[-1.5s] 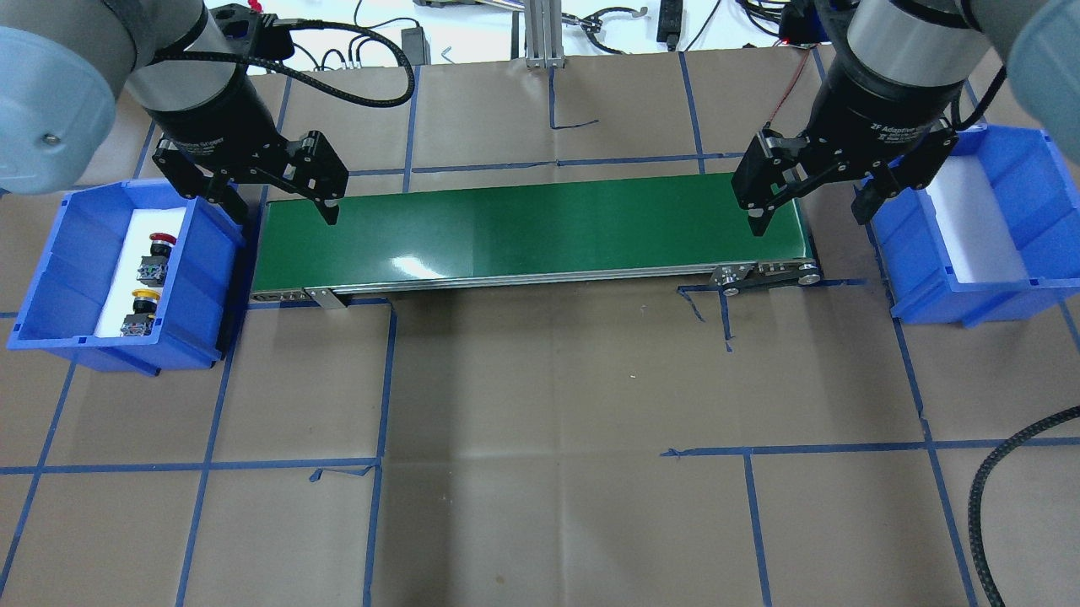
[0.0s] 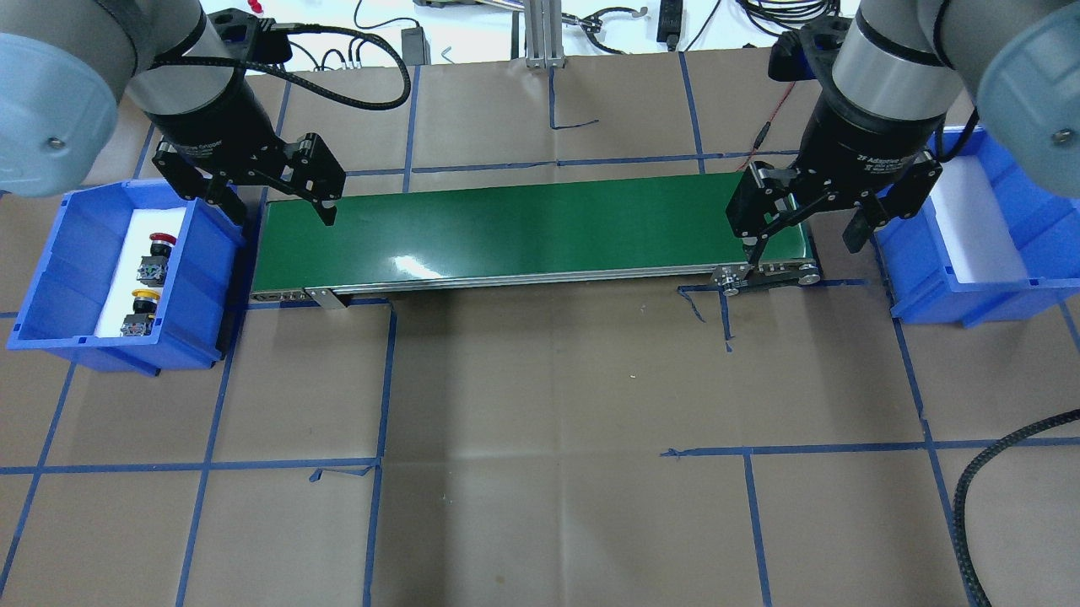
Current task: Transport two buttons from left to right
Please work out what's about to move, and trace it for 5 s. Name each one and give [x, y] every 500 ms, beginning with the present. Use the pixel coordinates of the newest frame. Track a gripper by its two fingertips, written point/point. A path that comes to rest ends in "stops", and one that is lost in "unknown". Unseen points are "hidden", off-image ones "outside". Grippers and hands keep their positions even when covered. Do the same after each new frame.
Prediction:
yellow-capped push button: [140, 312] [140, 312] [140, 312] [140, 312] [140, 312] [140, 312] [140, 312] [140, 312] [139, 311] [132, 305] [100, 267]
robot's left gripper: [245, 218]/[327, 217] [107, 200]/[187, 195] outside/[58, 225] outside/[62, 239] [42, 267]/[108, 261] [79, 292]/[141, 287] [95, 302]/[154, 299] [113, 315]/[169, 312] [120, 319]/[174, 316] [131, 314]/[156, 312] [79, 267]/[106, 266]

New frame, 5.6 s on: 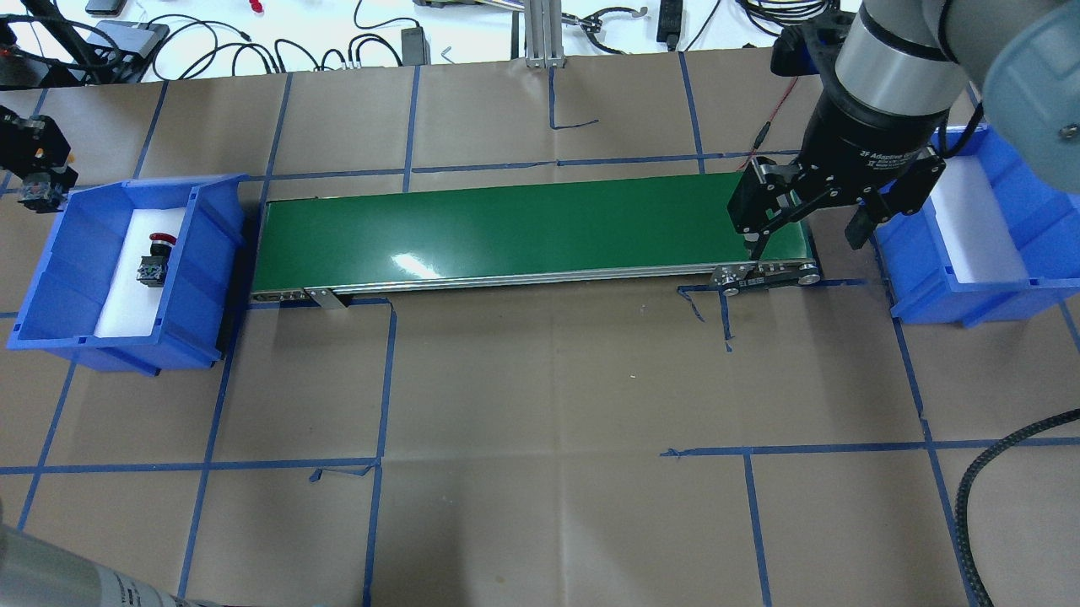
yellow-capped push button: [47, 184] [150, 157] [259, 185] [296, 223] [309, 232] [326, 234] [345, 236] [360, 235] [375, 233] [389, 232] [404, 232]
robot's left gripper: [44, 181]/[73, 181] [144, 151]/[174, 152] [260, 186]/[288, 187] [291, 227]/[317, 228] [306, 232]/[332, 234] [297, 224]/[344, 227] [254, 178]/[319, 182] [205, 159]/[278, 162] [132, 168]/[205, 167] [44, 190]/[114, 190] [50, 199]/[115, 199]

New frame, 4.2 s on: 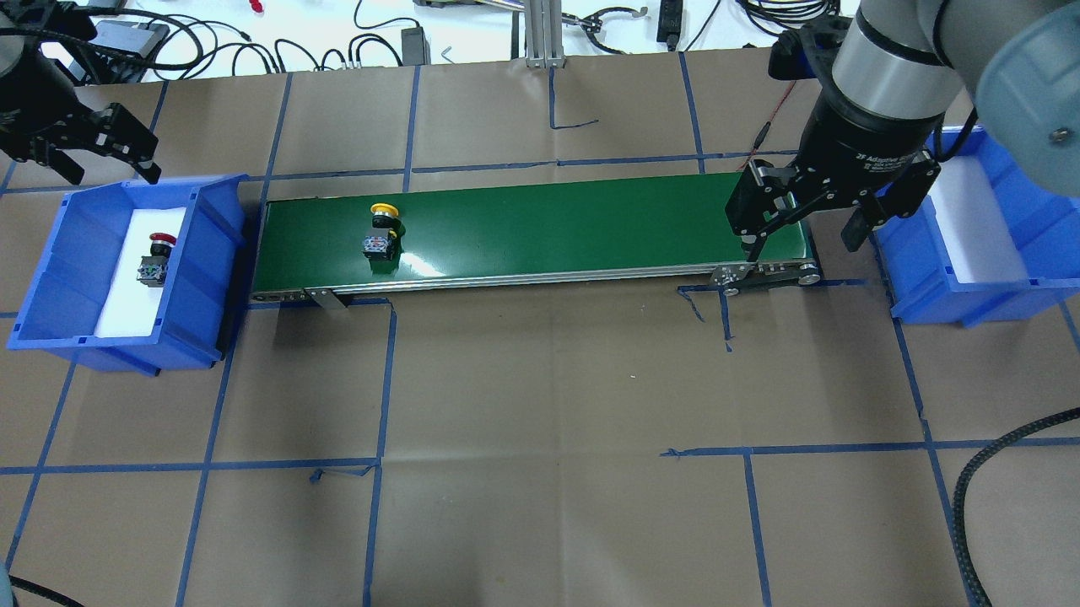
yellow-capped push button: [381, 233] [396, 232] [411, 231] [425, 230] [438, 229] [452, 228] [465, 228] [479, 226] [492, 225] [505, 224] [518, 223]
red-capped push button: [155, 260] [155, 260] [155, 260] [155, 260] [155, 260] [155, 260] [155, 260] [148, 254] [119, 231] [85, 203] [109, 169]
robot's left gripper: [85, 179]/[157, 177] [40, 192]/[108, 193] [64, 205]/[125, 204] [98, 220]/[156, 219] [122, 235]/[177, 234] [133, 248]/[186, 246] [135, 251]/[184, 249] [150, 252]/[171, 251] [128, 231]/[148, 231] [78, 194]/[101, 194] [101, 157]/[125, 157]

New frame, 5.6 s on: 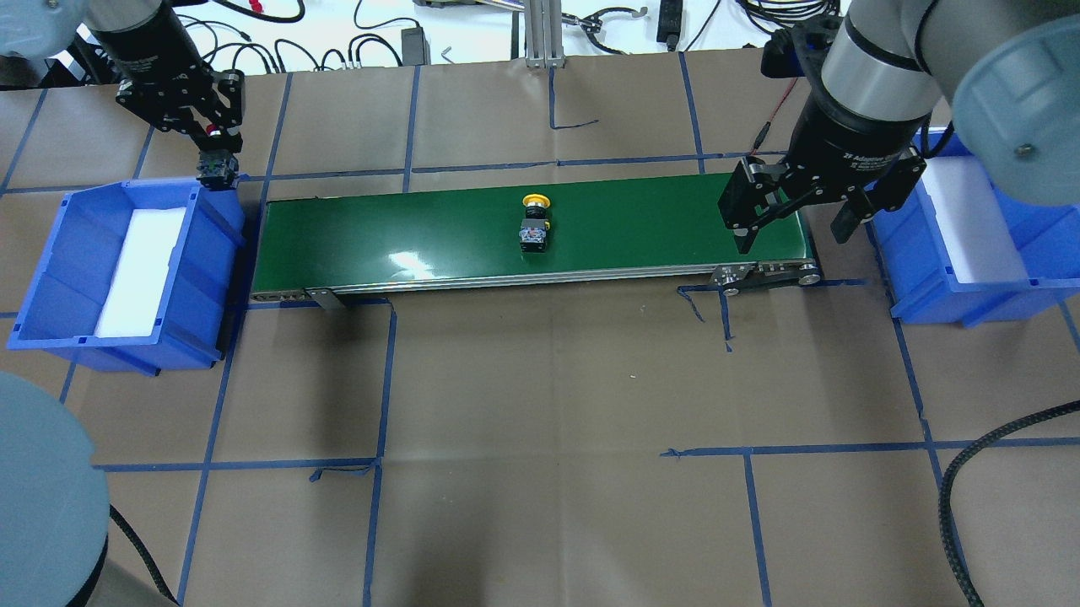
yellow-capped push button: [535, 223] [547, 221] [559, 221] [573, 219] [587, 219] [600, 217] [615, 217] [630, 216] [645, 216] [662, 215] [678, 214]
red-capped push button: [218, 160] [258, 192] [278, 218] [291, 229] [303, 233] [317, 234] [332, 233] [346, 231] [362, 231] [377, 231] [393, 229]
robot's left gripper: [210, 151]/[235, 149] [253, 185]/[277, 182] [272, 213]/[295, 211] [285, 222]/[306, 220] [282, 224]/[315, 220] [251, 196]/[313, 190] [232, 180]/[300, 174] [247, 187]/[325, 183] [245, 202]/[326, 199] stops
robot's right gripper: [743, 246]/[832, 238] [731, 242]/[816, 233] [716, 219]/[796, 211] [702, 217]/[779, 211] [697, 220]/[771, 214] [692, 226]/[764, 221] [688, 229]/[757, 225] [686, 229]/[753, 225] [678, 218]/[743, 214] [671, 204]/[734, 207] [666, 195]/[726, 200]

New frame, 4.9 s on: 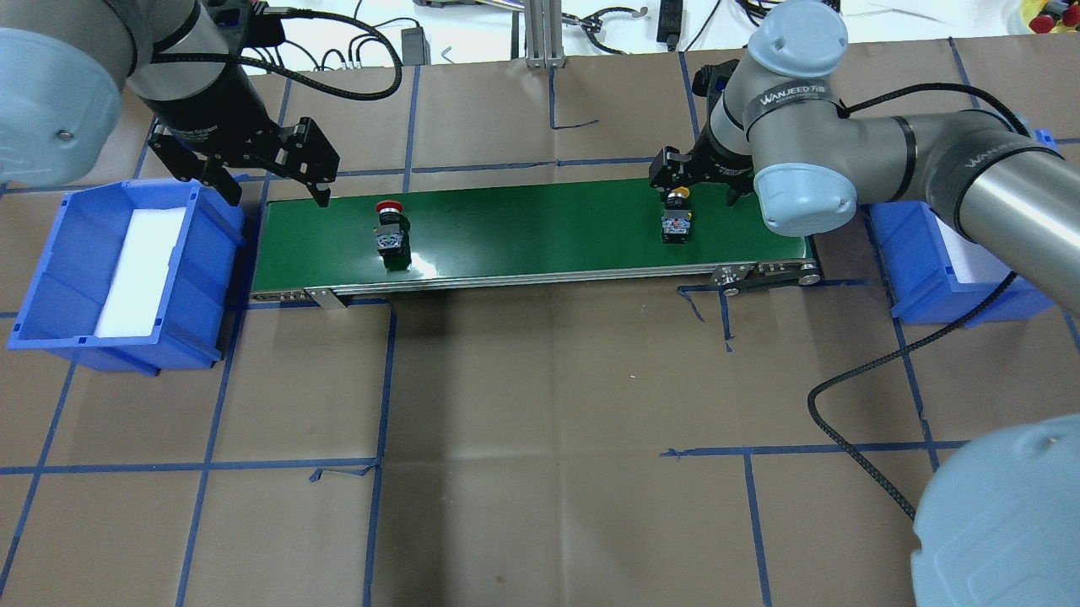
yellow-capped push button: [677, 214] [689, 212] [704, 212] [717, 203] [786, 151] [958, 139] [1009, 161] [993, 201] [983, 220] [974, 237] [965, 255]
red-capped push button: [391, 229] [404, 229] [419, 228] [434, 227] [448, 226] [462, 225] [477, 224] [492, 223] [508, 222] [524, 220] [540, 219]
robot's right gripper: [666, 195]/[727, 200] [665, 201]/[725, 207] [671, 216]/[721, 221] [691, 221]/[717, 222] [779, 157]/[810, 156] [962, 136]/[996, 133] [1011, 167]/[1042, 161] [977, 217]/[1003, 210] [955, 249]/[981, 245] [951, 265]/[978, 262] [950, 269]/[989, 265]

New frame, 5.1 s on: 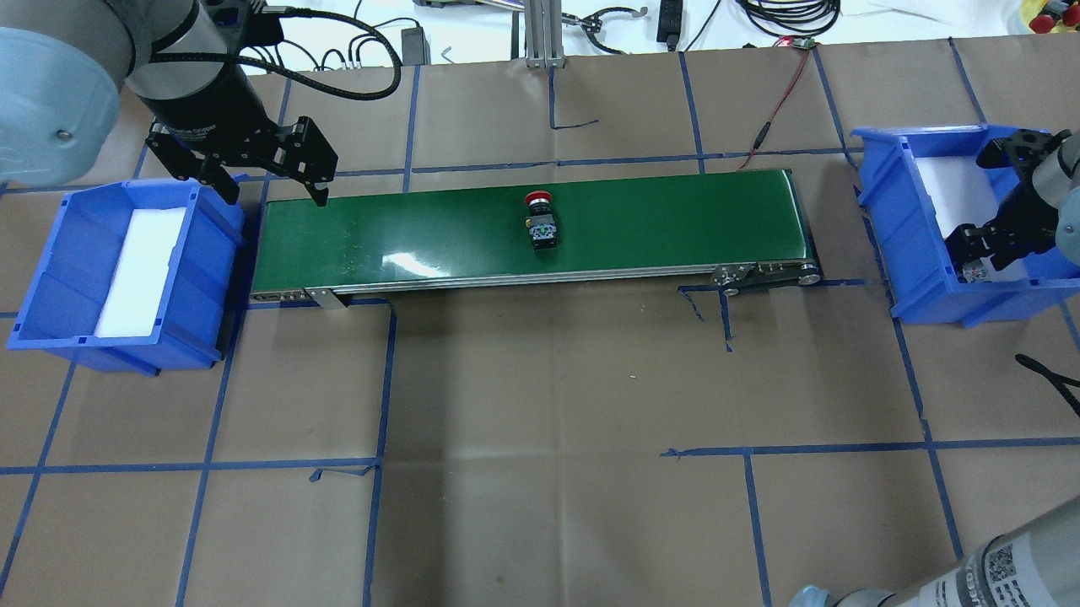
red-capped push button: [542, 219] [557, 218] [573, 217] [589, 217] [604, 215] [620, 214] [635, 213] [649, 212] [666, 211] [681, 211] [688, 211]
robot's right gripper: [949, 269]/[992, 264] [959, 243]/[1023, 236] [984, 170]/[1058, 163] [936, 87]/[1020, 85] [786, 86]/[870, 83] [693, 136]/[766, 132] [683, 174]/[753, 175] [675, 187]/[741, 190] [657, 192]/[719, 197] [655, 201]/[713, 206] [658, 213]/[711, 217]

